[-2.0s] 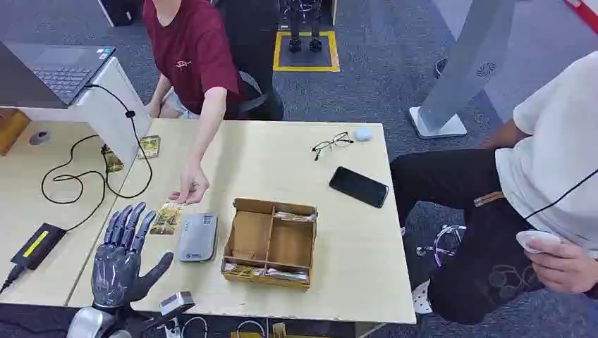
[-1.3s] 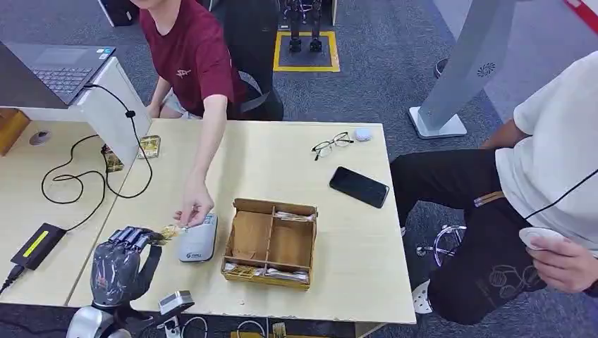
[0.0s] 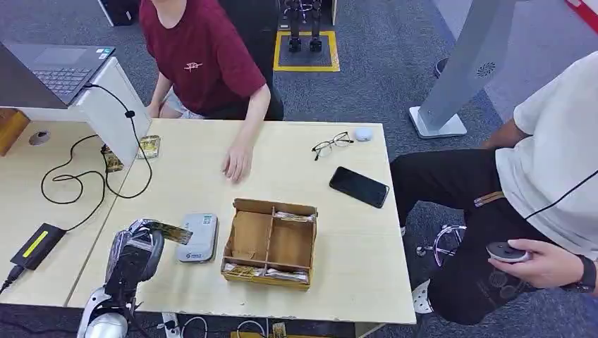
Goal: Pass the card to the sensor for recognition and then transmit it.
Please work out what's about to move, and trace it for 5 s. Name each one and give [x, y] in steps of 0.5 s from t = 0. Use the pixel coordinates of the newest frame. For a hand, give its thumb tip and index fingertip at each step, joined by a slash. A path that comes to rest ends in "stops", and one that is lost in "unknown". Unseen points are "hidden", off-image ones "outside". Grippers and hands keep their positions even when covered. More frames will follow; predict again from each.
yellow picture card: [171, 232] [180, 239] [187, 252] [191, 253] [190, 246] [176, 227] [174, 210] [180, 194] [186, 177] [191, 165] [194, 157]
round white controller: [508, 252] [485, 251] [474, 252] [498, 243] [519, 232] [496, 230] [501, 221] [526, 206] [550, 192] [556, 184] [545, 182]
robot hand: [158, 234]/[156, 224] [170, 236]/[165, 226] [178, 243]/[175, 232] [182, 243]/[178, 232] [181, 237]/[178, 227] [163, 218]/[165, 210] [162, 211]/[159, 198] [174, 213]/[158, 190] [186, 215]/[157, 182] [207, 240]/[182, 197] [233, 283]/[229, 232]
right hand of person in red: [223, 171]/[226, 178] [223, 171]/[227, 180] [222, 171]/[227, 180] [222, 172]/[227, 181] [219, 174]/[226, 184] [201, 173]/[219, 194] [196, 172]/[213, 193] [198, 172]/[207, 186] [200, 171]/[202, 179] [194, 176]/[195, 183] [197, 186]/[202, 196]
hand of person in white: [508, 243]/[489, 261] [483, 242]/[468, 260] [473, 243]/[460, 261] [501, 235]/[480, 249] [524, 225]/[498, 237] [493, 219]/[477, 235] [499, 210]/[483, 223] [529, 199]/[507, 204] [560, 187]/[531, 186] [568, 181]/[538, 175] [557, 178]/[530, 169]

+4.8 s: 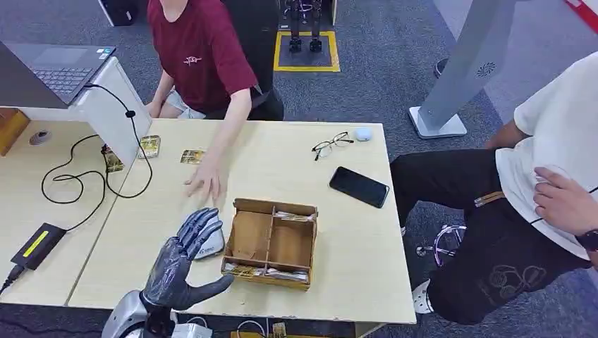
gray card reader: [204, 233] [197, 239] [193, 242] stops
round white controller: [551, 182] [537, 183] [524, 184] [518, 185] [516, 184] [513, 185] [511, 186] [510, 187] [515, 184] [522, 180] [528, 179]
robot hand: [231, 277]/[221, 224] [237, 291]/[242, 245] [242, 296]/[258, 256] [245, 288]/[262, 250] [245, 287]/[262, 248] [249, 292]/[267, 252] [252, 294]/[270, 257] [254, 286]/[265, 264] [250, 280]/[255, 274] [251, 278]/[256, 273] [252, 275]/[258, 266]
left hand of person in red: [158, 115]/[149, 121] [157, 115]/[149, 121] [157, 116]/[149, 121] [157, 116]/[149, 121] [158, 115]/[148, 119] [160, 115]/[146, 115] [164, 114]/[148, 112] [175, 116]/[163, 116] stops
right hand of person in red: [184, 183]/[188, 195] [216, 191]/[224, 197] [235, 197]/[245, 203] [228, 192]/[238, 204] [209, 175]/[221, 190] [191, 158]/[200, 176] [178, 146]/[183, 165] [178, 152]/[183, 162] [178, 151]/[182, 162] [202, 173]/[207, 185] [229, 196]/[235, 208]
hand of person in white: [563, 178]/[535, 169] [547, 177]/[521, 170] [533, 178]/[508, 171] [527, 179]/[503, 173] [526, 178]/[503, 174] [523, 180]/[498, 176] [519, 182]/[494, 178] [518, 183]/[493, 180] [524, 180]/[499, 176] [532, 177]/[507, 172] [537, 177]/[511, 171]

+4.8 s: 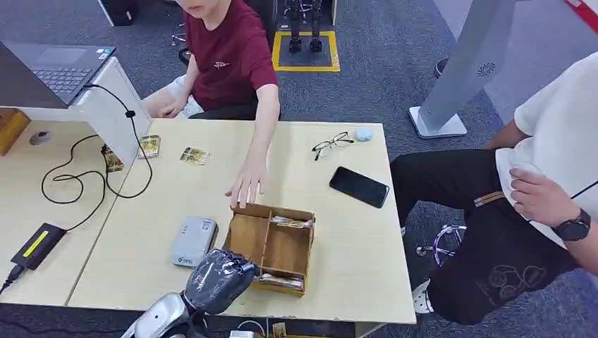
wooden organizer box: [266, 248] [273, 247] [279, 245] [278, 242] [276, 234] [263, 238] [251, 242] [245, 244] stops
robot hand: [252, 275]/[258, 271] [250, 274]/[259, 258] [249, 272]/[260, 245] [249, 281]/[256, 235] [249, 281]/[255, 236] [247, 283]/[257, 239] [246, 284]/[258, 242] [247, 286]/[260, 244] [249, 289]/[261, 245] [251, 291]/[263, 247] [249, 288]/[260, 256]
right hand of person in red: [226, 194]/[233, 208] [233, 198]/[240, 208] [240, 203]/[247, 208] [233, 196]/[238, 204] [244, 185]/[246, 190] [228, 189]/[230, 195] [213, 193]/[215, 201] [206, 194]/[208, 203] stops

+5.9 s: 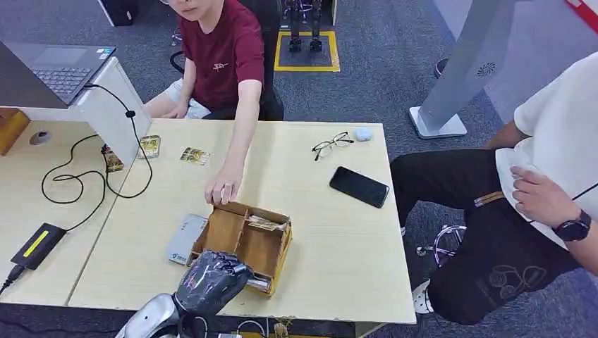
round white controller: [527, 179] [526, 179] [524, 179] [525, 179] [529, 178] [531, 179] [532, 180] [533, 179] [539, 178] [546, 178] [559, 178]
robot hand: [245, 282]/[251, 275] [246, 283]/[255, 263] [246, 285]/[258, 250] [246, 286]/[260, 242] [246, 285]/[261, 242] [245, 288]/[261, 245] [242, 285]/[252, 265] [240, 281]/[246, 277] [233, 275]/[240, 271] [223, 264]/[230, 260] [216, 256]/[222, 243]
hand of person in white: [535, 176]/[511, 169] [534, 176]/[510, 169] [533, 176]/[508, 169] [534, 175]/[509, 169] [537, 175]/[513, 168] [540, 176]/[516, 170] [541, 177]/[517, 172] [543, 176]/[520, 171] [549, 175]/[526, 171] [556, 174]/[533, 171] [569, 174]/[546, 171]

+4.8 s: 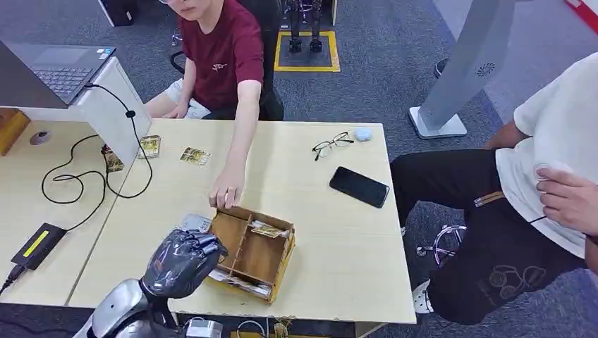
round white controller: [550, 177] [573, 179] [589, 181] [579, 179] [573, 175] [566, 174] [557, 175] [552, 175] [547, 175] [541, 177] [538, 178]
robot hand: [217, 258]/[224, 254] [216, 254]/[218, 226] [213, 262]/[213, 213] [191, 297]/[204, 246] [169, 298]/[198, 253] [178, 300]/[211, 258] [184, 306]/[220, 266] [192, 307]/[229, 270] [199, 306]/[236, 271] [204, 306]/[238, 270] [207, 301]/[235, 270]
right hand of person in red: [210, 199]/[212, 206] [210, 199]/[212, 206] [210, 199]/[214, 207] [215, 200]/[220, 207] [221, 199]/[224, 207] [221, 199]/[224, 206] stops
hand of person in white: [561, 174]/[537, 171] [580, 174]/[560, 170] [595, 173]/[575, 170] [586, 171]/[563, 169] [580, 168]/[556, 166] [575, 168]/[551, 166] [566, 169]/[541, 168] [560, 168]/[535, 167] [554, 168]/[530, 168] [549, 169]/[524, 169] [545, 171]/[521, 172]

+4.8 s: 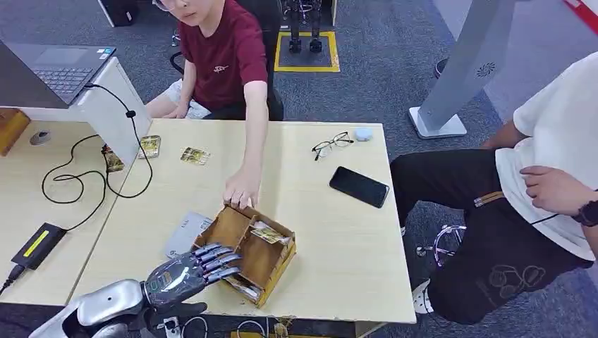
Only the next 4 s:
yellow picture card: hidden hidden hidden hidden [188, 245] [181, 205] [183, 191] [188, 174] [193, 157]
wooden organizer box: [241, 255] [238, 253] [234, 253] [228, 258] [226, 260] [253, 241] [265, 237] stops
round white controller: [537, 177] [539, 179] [544, 178] [562, 165] [561, 161] [495, 176] [493, 185] hidden hidden
robot hand: [206, 306]/[238, 270] [210, 294]/[229, 271] [212, 283]/[220, 271] [204, 275]/[212, 266] [181, 238]/[191, 227] [176, 196]/[182, 190] [174, 185]/[180, 176] [152, 198]/[149, 170] [130, 210]/[117, 164]
right hand of person in red: [224, 196]/[226, 204] [224, 195]/[226, 202] [223, 195]/[225, 202] [217, 200]/[219, 206] [214, 202]/[217, 208] [222, 195]/[227, 202] [180, 181]/[195, 210] [188, 167]/[194, 188] [196, 152]/[194, 166]
hand of person in white: [545, 170]/[520, 171] [546, 172]/[522, 174] [551, 171]/[527, 174] [570, 157]/[546, 159] [569, 152]/[545, 154] [484, 178]/[490, 190] [481, 189]/[489, 200] outside outside

